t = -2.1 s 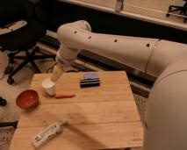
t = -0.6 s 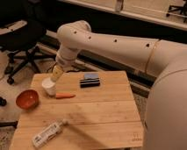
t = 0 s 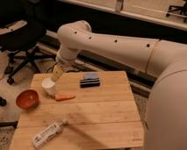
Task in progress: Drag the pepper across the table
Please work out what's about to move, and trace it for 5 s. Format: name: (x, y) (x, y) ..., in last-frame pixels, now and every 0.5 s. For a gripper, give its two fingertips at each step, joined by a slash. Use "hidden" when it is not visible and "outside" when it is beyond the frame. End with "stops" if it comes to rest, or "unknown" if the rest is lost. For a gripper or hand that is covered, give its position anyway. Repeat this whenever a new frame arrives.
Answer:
robot's right gripper: (53, 80)/(64, 63) (58, 80)/(66, 62) (58, 84)/(64, 67) (58, 92)/(62, 75) (57, 98)/(61, 81) (56, 100)/(60, 84) (54, 104)/(57, 88) (55, 105)/(59, 89) (58, 103)/(60, 93) (58, 101)/(60, 93) (60, 102)/(62, 94)

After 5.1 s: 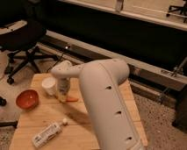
orange pepper: (68, 99) (74, 101) (79, 102) (83, 101) (86, 101) (88, 100) (92, 100) (95, 100) (100, 100) (103, 101) (105, 102)
robot's right gripper: (62, 102)/(64, 94) (68, 103)/(71, 96) (74, 104)/(77, 96) (77, 103)/(81, 96) (80, 102)/(84, 94) (83, 101)/(87, 94) (85, 101)/(89, 94) (89, 101)/(93, 94) (93, 101)/(97, 94) (96, 101)/(101, 94) (99, 101)/(104, 95)

